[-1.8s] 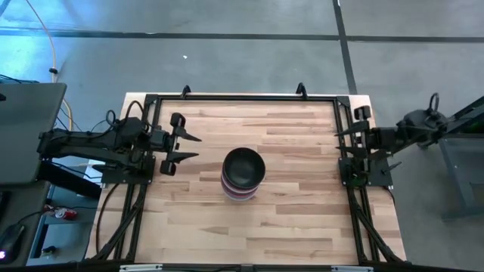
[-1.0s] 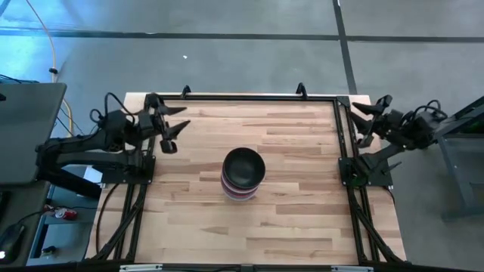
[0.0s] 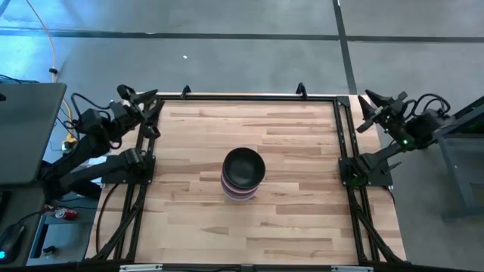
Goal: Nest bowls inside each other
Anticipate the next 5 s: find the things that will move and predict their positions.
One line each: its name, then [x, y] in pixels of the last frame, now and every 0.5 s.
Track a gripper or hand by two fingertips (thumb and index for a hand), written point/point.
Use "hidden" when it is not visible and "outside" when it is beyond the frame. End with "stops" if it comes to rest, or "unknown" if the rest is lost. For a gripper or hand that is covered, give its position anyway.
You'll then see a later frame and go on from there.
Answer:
robot's left gripper: [160, 90]/[166, 100] [163, 97]/[168, 108] [168, 110]/[169, 121] [180, 122]/[180, 132] [184, 124]/[184, 135] [185, 127]/[183, 137] [185, 131]/[183, 142] [185, 131]/[184, 142] [187, 133]/[185, 144] [190, 138]/[188, 148] [193, 142]/[192, 152]
robot's right gripper: [358, 95]/[365, 90] [347, 153]/[344, 144] [338, 172]/[334, 163] [321, 174]/[318, 165] [313, 159]/[313, 152] [310, 158]/[309, 153] [309, 155]/[308, 150] [303, 156]/[304, 151] [305, 162]/[305, 158] stops

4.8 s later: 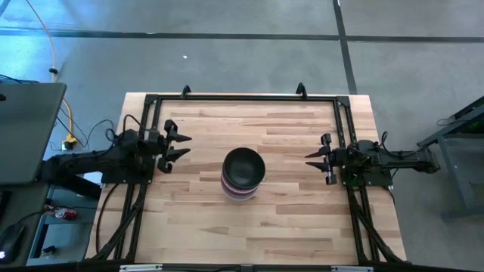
robot's left gripper: [192, 139]/[191, 149] [193, 142]/[193, 153] [196, 145]/[195, 155] [196, 153]/[195, 163] [187, 156]/[184, 167] [182, 147]/[181, 158] [189, 151]/[188, 162] stops

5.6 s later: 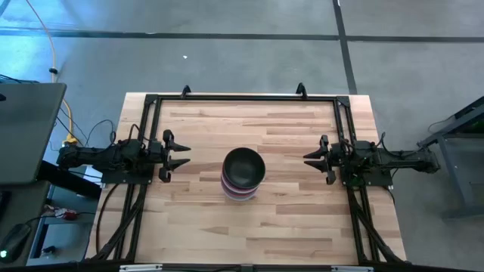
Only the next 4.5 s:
black computer mouse: [14, 243] [14, 243] [14, 243] [14, 243] [14, 243] [13, 243] [11, 243] [2, 245] stops
human hand: outside outside outside outside outside outside outside [0, 245]/[2, 233] [0, 246]/[14, 232] [0, 246]/[14, 232]

